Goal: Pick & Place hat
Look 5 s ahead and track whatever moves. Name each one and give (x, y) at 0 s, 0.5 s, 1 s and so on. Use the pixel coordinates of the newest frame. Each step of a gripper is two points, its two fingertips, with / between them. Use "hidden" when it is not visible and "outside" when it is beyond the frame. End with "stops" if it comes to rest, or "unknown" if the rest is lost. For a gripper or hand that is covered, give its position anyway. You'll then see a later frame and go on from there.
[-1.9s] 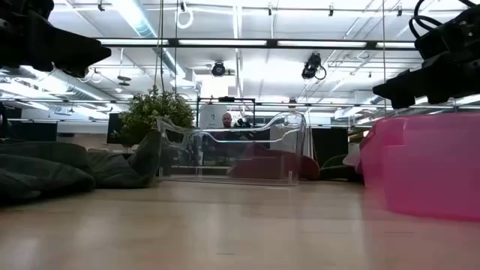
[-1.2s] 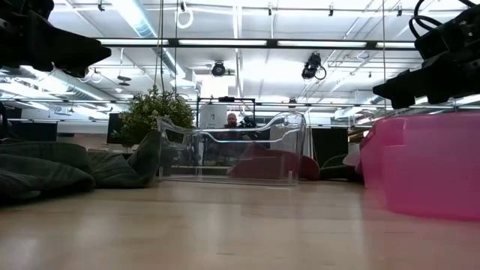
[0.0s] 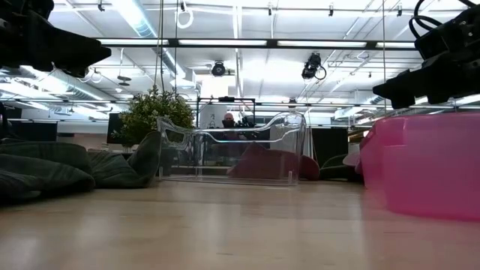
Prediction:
robot's left gripper: (111, 53)/(101, 46) (114, 57)/(106, 47) (119, 66)/(115, 57) (120, 57)/(117, 42) (120, 50)/(120, 45) (117, 30)/(117, 28) outside outside outside outside outside
robot's right gripper: (386, 86)/(373, 92) (386, 86)/(373, 92) (386, 86)/(373, 92) (381, 87)/(370, 93) (379, 43)/(368, 57) (375, 18)/(367, 37) (379, 4)/(372, 23) outside outside outside/(319, 1) (323, 47)/(328, 48)

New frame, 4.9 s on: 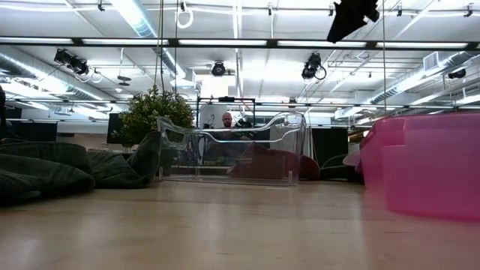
dusty pink cap: (386, 160) (386, 160) (386, 160) (386, 160) (386, 160) (386, 160) (378, 141) (324, 33) (279, 4) (240, 9) (235, 10)
robot's left gripper: outside outside (169, 23)/outside (174, 30)/(182, 7) (174, 30)/(182, 7) (174, 30)/(182, 7) (174, 30)/(182, 7) (183, 7)/outside outside outside outside
robot's right gripper: (328, 42)/(332, 43) (317, 59)/(329, 68) (346, 54)/(360, 64) (393, 94)/(410, 96) (396, 140)/(414, 139) (418, 168)/(435, 167) (416, 142)/(417, 142) (340, 50)/(340, 50) (277, 2)/(277, 2) (235, 11)/(235, 11) (230, 9)/(230, 9)

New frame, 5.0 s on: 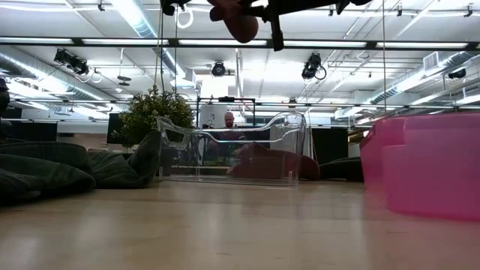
dusty pink cap: (235, 10) (253, 7) (329, 5) (405, 21) (446, 41) (435, 116) (424, 146) (418, 149) stops
robot's right gripper: (230, 9)/(230, 9) (247, 9)/(247, 9) (334, 12)/(334, 12) outside outside outside outside outside outside (416, 27)/(456, 55) (356, 67)/(367, 85)

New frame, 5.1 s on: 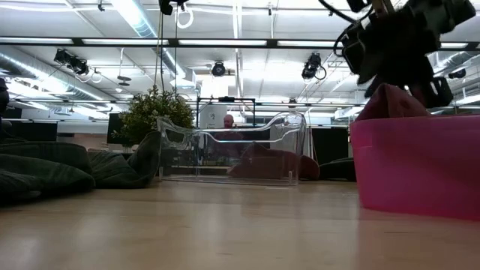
dusty pink cap: (416, 151) (420, 162) (424, 172) (427, 180) stops
dark red cap: (273, 164) (273, 164) (273, 164) (273, 164) (273, 164) (273, 164) (276, 157) (283, 94) (285, 38) (266, 13) (266, 1)
robot's right gripper: (360, 86)/(366, 96) (402, 145)/(403, 145) (336, 68)/(336, 68) (321, 88)/(323, 93) (318, 139)/(315, 136) (307, 165)/(304, 159) (310, 161)/(310, 161) (315, 102)/(315, 102) (339, 20)/(339, 20) outside outside

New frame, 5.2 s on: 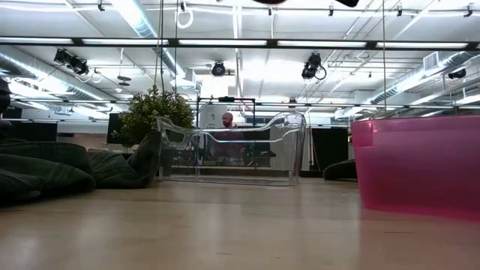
dark red cap: (270, 1) (257, 2) (262, 4) hidden hidden hidden hidden hidden hidden hidden hidden
robot's right gripper: outside outside outside/(327, 11) (309, 15)/(313, 36) outside/(291, 0) outside/(261, 4) outside outside outside outside outside

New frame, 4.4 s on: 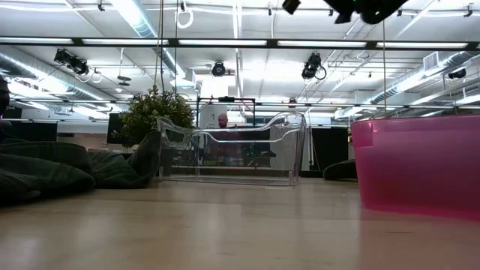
dusty pink cap: (427, 180) (427, 180) (427, 180) (427, 180) (427, 180) (427, 180) (427, 180) (427, 180) (432, 179) (434, 179) (445, 178)
dark red cap: hidden hidden (420, 34) (424, 61) (427, 83) (427, 88) (427, 94) (431, 113) (439, 127) (439, 127) (442, 119)
pink plastic bin: (425, 167) (425, 167) (425, 167) (425, 167) (425, 167) (425, 167) (425, 167) (425, 167) (430, 167) (432, 167) (443, 167)
robot's right gripper: outside outside (408, 6)/(407, 7) (439, 24)/(439, 25) (413, 53)/(413, 54) (413, 55)/(413, 56) (422, 60)/(422, 61) (433, 85)/(433, 86) (435, 123)/(435, 125) (443, 100)/(441, 118) (451, 104)/(447, 118)

